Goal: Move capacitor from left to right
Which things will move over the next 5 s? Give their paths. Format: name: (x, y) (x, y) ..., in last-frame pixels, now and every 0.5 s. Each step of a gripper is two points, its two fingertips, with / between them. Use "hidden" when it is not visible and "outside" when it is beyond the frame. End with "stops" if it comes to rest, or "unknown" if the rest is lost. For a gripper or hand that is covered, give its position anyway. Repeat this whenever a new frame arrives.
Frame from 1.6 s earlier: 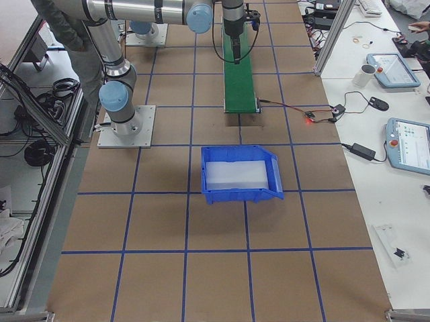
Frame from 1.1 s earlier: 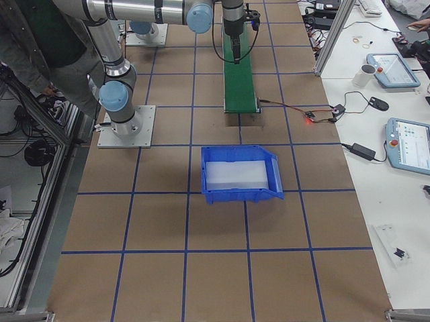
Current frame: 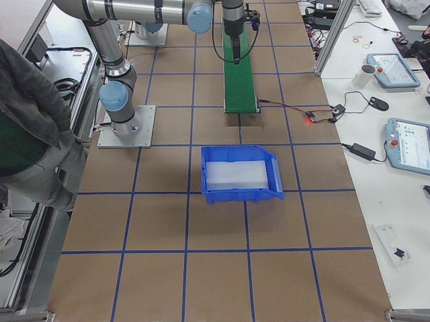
robot's left gripper: outside outside outside outside outside outside outside/(210, 1) outside/(209, 2) outside/(209, 2) outside/(208, 2) outside

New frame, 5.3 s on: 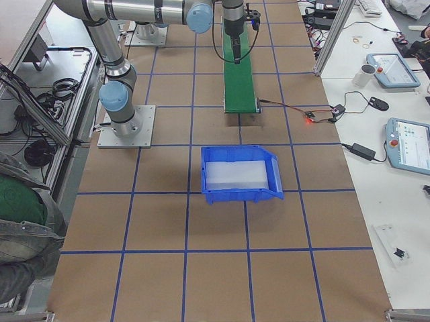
robot's left gripper: outside outside outside/(220, 3) (222, 8)/(223, 11) (227, 14)/(228, 17) (229, 19)/(229, 22) (230, 20)/(230, 23) (230, 20)/(230, 23) (233, 15)/(234, 22) outside/(241, 8) outside

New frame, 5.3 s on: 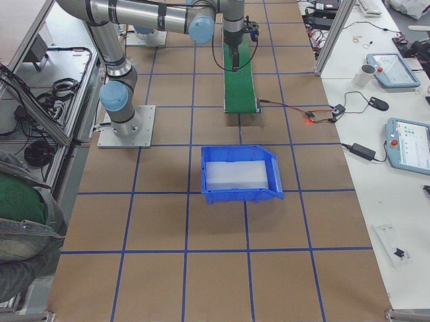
robot's right gripper: (232, 58)/(234, 71) (230, 61)/(232, 76) (231, 62)/(231, 77) (234, 66)/(234, 81) (236, 70)/(233, 84) (235, 74)/(232, 88) (240, 77)/(239, 92) stops

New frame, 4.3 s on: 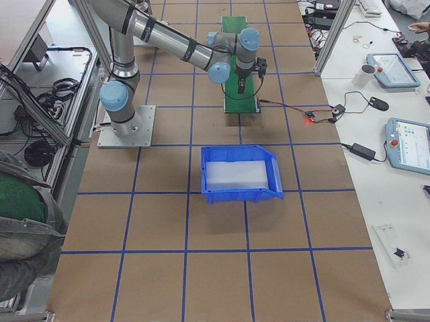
small dark cylindrical capacitor: hidden hidden (240, 82) (240, 85) (240, 90) (241, 94) (241, 94) (239, 103) (236, 115) (233, 126) (233, 143)
robot's right gripper: (240, 78)/(239, 93) (240, 79)/(239, 93) (240, 78)/(239, 93) (240, 80)/(239, 94) (240, 82)/(238, 95) (242, 84)/(240, 97) (241, 90)/(241, 95) (246, 90)/(246, 96) (245, 98)/(246, 103) (232, 121)/(234, 127) (225, 145)/(226, 152)

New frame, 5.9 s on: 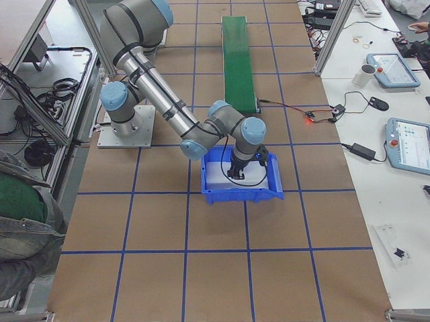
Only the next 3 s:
small dark cylindrical capacitor: (234, 174) (237, 178) (242, 182) stops
robot's right gripper: (232, 171)/(234, 178) (236, 172)/(237, 179) (242, 168)/(244, 180) (245, 154)/(248, 171) (241, 128)/(243, 147) (241, 94)/(242, 111) (241, 64)/(242, 79)

